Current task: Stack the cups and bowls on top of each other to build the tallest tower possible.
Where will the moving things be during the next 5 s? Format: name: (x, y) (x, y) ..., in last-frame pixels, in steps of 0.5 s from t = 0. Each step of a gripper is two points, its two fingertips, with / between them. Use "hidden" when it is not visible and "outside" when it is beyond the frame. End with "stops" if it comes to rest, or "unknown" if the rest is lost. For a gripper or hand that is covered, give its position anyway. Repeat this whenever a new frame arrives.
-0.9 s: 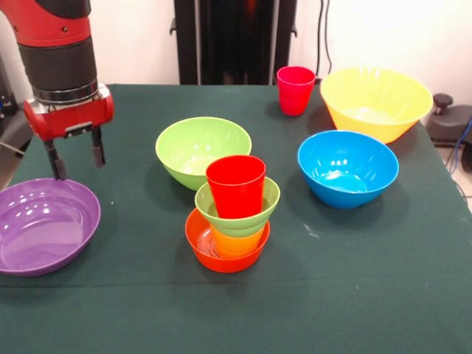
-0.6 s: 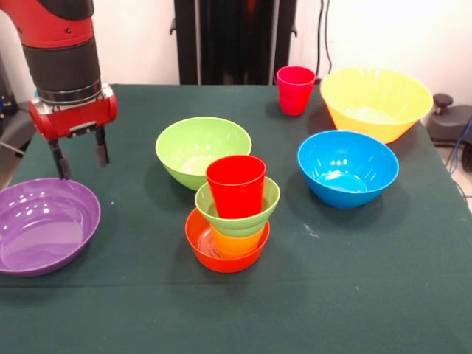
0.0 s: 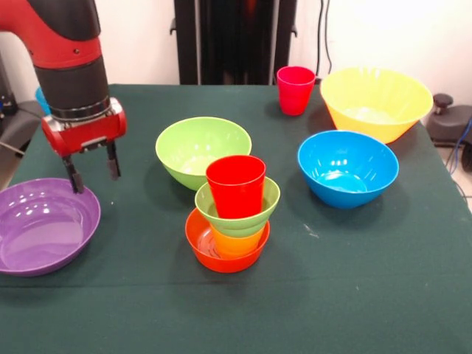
purple bowl: (37, 227) (46, 218) (60, 207) (59, 208) (44, 218) (42, 219) (42, 219) (46, 217) (52, 213) stops
gripper: (117, 179)/(91, 189) (136, 197)/(112, 207) (147, 200)/(123, 211) (145, 200)/(121, 210) (122, 193)/(96, 203) (97, 187)/(66, 195) (78, 198)/(47, 205) (83, 206)/(56, 214) (88, 208)/(61, 216) (83, 196)/(55, 203) (95, 152)/(69, 159)

